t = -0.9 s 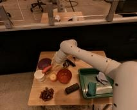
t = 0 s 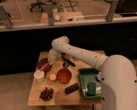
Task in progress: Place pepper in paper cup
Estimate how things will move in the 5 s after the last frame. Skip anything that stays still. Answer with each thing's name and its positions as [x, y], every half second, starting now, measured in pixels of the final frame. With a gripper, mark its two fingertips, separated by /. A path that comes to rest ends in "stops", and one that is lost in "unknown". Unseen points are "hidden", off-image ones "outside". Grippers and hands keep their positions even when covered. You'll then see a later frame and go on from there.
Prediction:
red pepper: [45, 67] [43, 66] [40, 65] [39, 65] [40, 66] [40, 67] [39, 68] [39, 68] [39, 69] [39, 69] [39, 70]
robot's right gripper: [49, 63]/[49, 63] [48, 63]/[47, 62] [43, 61]/[43, 60] [43, 61]/[42, 60] [43, 61]/[42, 60] [42, 63]/[41, 62] [41, 63]/[40, 62] [41, 63]/[40, 62] [40, 63]/[39, 63] [44, 65]/[36, 62] [47, 67]/[33, 61]

